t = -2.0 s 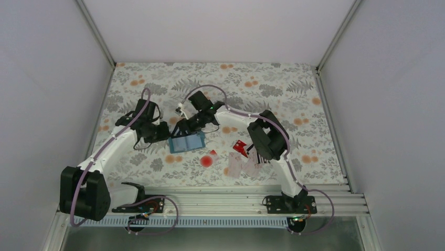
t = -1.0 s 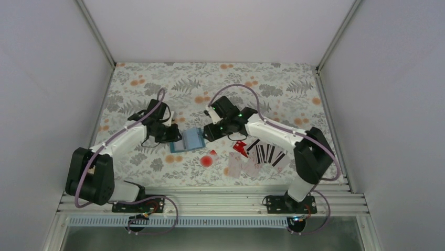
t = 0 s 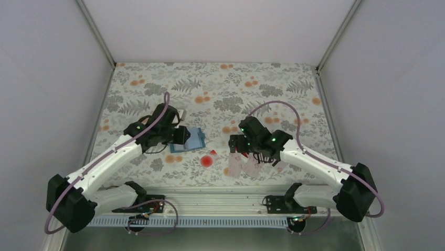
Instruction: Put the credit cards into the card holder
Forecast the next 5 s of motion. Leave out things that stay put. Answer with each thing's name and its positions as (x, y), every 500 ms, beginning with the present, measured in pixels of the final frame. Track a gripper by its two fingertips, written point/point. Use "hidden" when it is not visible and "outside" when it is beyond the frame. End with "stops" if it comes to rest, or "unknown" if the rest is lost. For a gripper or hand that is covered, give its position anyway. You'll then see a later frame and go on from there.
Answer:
robot's left gripper: (185, 134)/(190, 135) (182, 140)/(187, 141) (181, 141)/(189, 144) (175, 141)/(189, 144) stops
robot's right gripper: (229, 143)/(250, 142) (229, 148)/(250, 149) (225, 154)/(246, 155) (226, 158)/(244, 159) (228, 158)/(247, 159) (240, 161)/(257, 167) (245, 164)/(259, 172) (243, 163)/(258, 172) (246, 166)/(258, 172) (246, 166)/(258, 172) (245, 163)/(259, 167)

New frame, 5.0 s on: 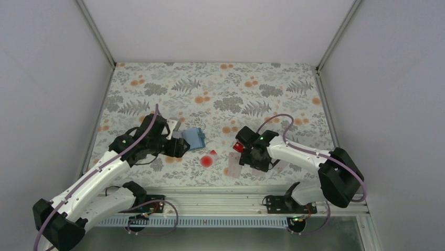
robot's right gripper: (244, 163)/(259, 167) (247, 165)/(267, 167) (249, 163)/(266, 165) (249, 164)/(262, 166) (241, 164)/(253, 165) (239, 162)/(256, 164) (243, 165)/(262, 167) (248, 156)/(267, 160) (248, 147)/(263, 163) (255, 145)/(264, 164) (254, 144)/(260, 164)

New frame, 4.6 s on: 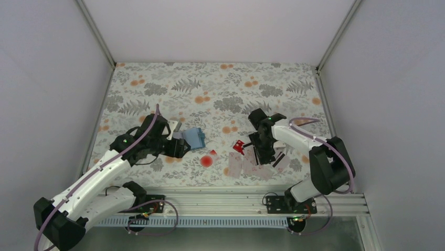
pale card with black stripe: (281, 162) (281, 162) (281, 162) (282, 163) (282, 164) (282, 164) (282, 164) (282, 165) (281, 165) (277, 164) (270, 161)
pale card with black stripe: (252, 148) (252, 148) (251, 149) (249, 151) (249, 152) (249, 152) (249, 152) (249, 152) (249, 152) (247, 152) (242, 154)
pale card with black stripe: (253, 157) (253, 157) (252, 159) (251, 163) (254, 169) (255, 170) (255, 170) (255, 170) (255, 170) (254, 170) (250, 169)
pale card with black stripe: (270, 155) (270, 155) (270, 156) (271, 158) (271, 159) hidden hidden (271, 159) (270, 159) (267, 158) (261, 156)
robot's left gripper: (176, 144)/(190, 148) (176, 144)/(190, 148) (175, 144)/(189, 148) (175, 144)/(189, 147) (174, 145)/(189, 148) (175, 145)/(189, 149) (177, 145)/(191, 148) (175, 143)/(189, 146) (172, 140)/(186, 143) (169, 139)/(183, 141) (169, 138)/(183, 140)
robot's right gripper: (255, 144)/(263, 163) (254, 144)/(260, 164) (254, 144)/(259, 163) (251, 151)/(257, 164) (250, 161)/(259, 170) (248, 157)/(266, 167) (267, 144)/(284, 159) (279, 152)/(291, 171) (278, 158)/(288, 170) (273, 157)/(285, 167) (267, 156)/(276, 163)

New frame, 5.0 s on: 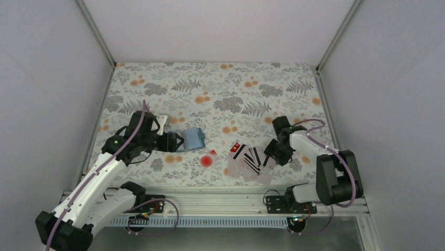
pale card with black stripe: (270, 161) (263, 159) (262, 159) (260, 160) (259, 160) (250, 162) (250, 162) (250, 162) (249, 163) (249, 166) (247, 157)
pale card with black stripe: (250, 168) (249, 168) (249, 168) (247, 168) (246, 168) (235, 167) (235, 167) (235, 167) (235, 167) (236, 169) (238, 172)
pale card with black stripe: (260, 156) (258, 157) (257, 157) (255, 157) (255, 157) (244, 159) (244, 159) (244, 159) (244, 160) (246, 160) (249, 161)
pale pink patterned card: (262, 177) (262, 177) (262, 177) (261, 177) (261, 177) (253, 179) (253, 179) (253, 179) (253, 179) (255, 181) (256, 183)
robot's right gripper: (267, 156)/(276, 162) (255, 152)/(270, 160) (257, 154)/(273, 160) (256, 154)/(269, 159) (255, 154)/(266, 158) (240, 160)/(253, 162) (242, 160)/(261, 161) (240, 159)/(257, 163) (242, 161)/(257, 164) (245, 162)/(257, 165) (245, 158)/(257, 161)

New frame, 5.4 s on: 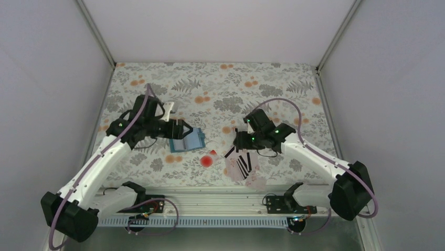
pale card with black stripe: (241, 137) (232, 112) (226, 104) (225, 103) (225, 103) (225, 103) (225, 102) (223, 101) (222, 101) (225, 99) (230, 98)
robot's left gripper: (180, 128)/(192, 129) (199, 106)/(207, 106) (212, 95)/(218, 96) (215, 93)/(219, 93) (215, 93)/(219, 93) (215, 94)/(219, 94) (218, 95)/(218, 95) (217, 95)/(217, 95) (216, 96)/(216, 96) (218, 92)/(219, 92) (225, 89)/(225, 89)
robot's right gripper: (234, 142)/(246, 143) (227, 121)/(238, 117) (220, 110)/(231, 105) (220, 110)/(230, 105) (220, 111)/(231, 106) (220, 110)/(231, 105) (219, 109)/(230, 104) (218, 108)/(232, 103) (219, 113)/(233, 107) (230, 117)/(246, 108) (236, 112)/(241, 104)

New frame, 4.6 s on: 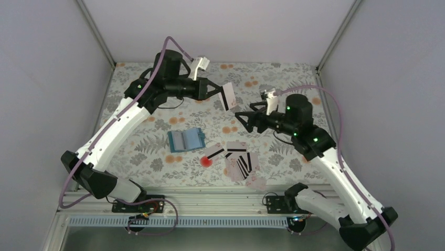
pale card with black stripe: (227, 96) (230, 98) (233, 99) (233, 95) (232, 94) (233, 93) (232, 93) (229, 96) (230, 109) (235, 136) (236, 145)
robot's left gripper: (220, 89)/(220, 89) (225, 90)/(225, 90) (225, 90)/(225, 91) (217, 90)/(218, 92) (218, 86)/(219, 89) (219, 86)/(220, 88) (221, 85)/(221, 86) (224, 88)/(224, 88) (229, 95)/(229, 95) (233, 125)/(233, 125) (239, 126)/(239, 126)
robot's right gripper: (235, 114)/(250, 105) (237, 111)/(239, 105) (236, 108)/(236, 107) (237, 102)/(237, 102) (236, 102)/(236, 102) (237, 102)/(236, 101) (236, 102)/(236, 102) (234, 103)/(233, 102) (234, 115)/(235, 112) (240, 141)/(243, 140) (244, 146)/(248, 146)

